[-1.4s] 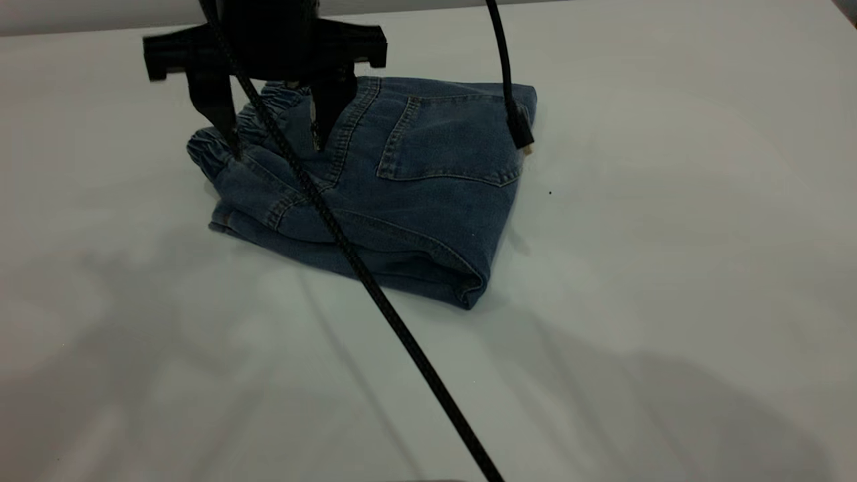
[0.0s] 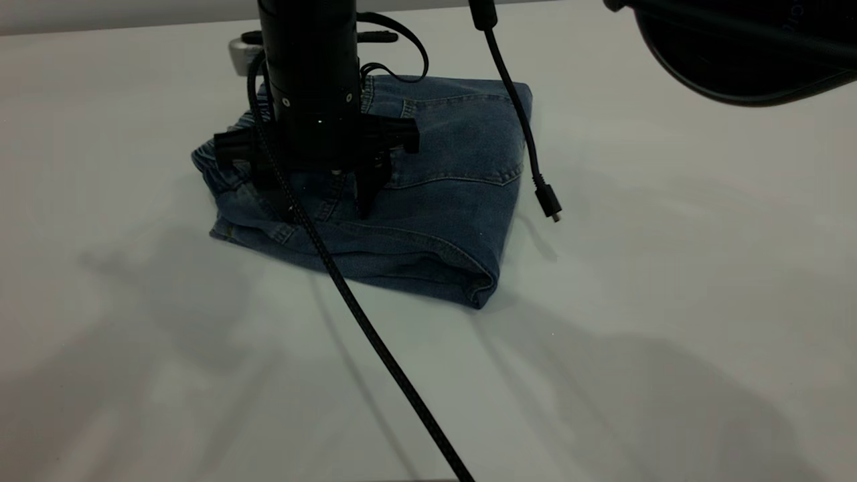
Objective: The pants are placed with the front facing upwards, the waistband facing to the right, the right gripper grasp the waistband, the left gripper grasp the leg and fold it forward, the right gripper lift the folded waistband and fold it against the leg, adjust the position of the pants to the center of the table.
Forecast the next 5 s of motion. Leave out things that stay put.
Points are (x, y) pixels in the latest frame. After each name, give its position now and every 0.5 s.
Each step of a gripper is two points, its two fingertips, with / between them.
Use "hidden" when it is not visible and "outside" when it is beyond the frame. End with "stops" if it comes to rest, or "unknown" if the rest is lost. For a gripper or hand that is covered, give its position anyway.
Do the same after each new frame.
robot's right gripper: (298, 257)/(348, 248) (308, 255)/(352, 234) (222, 46)/(281, 30) outside stops

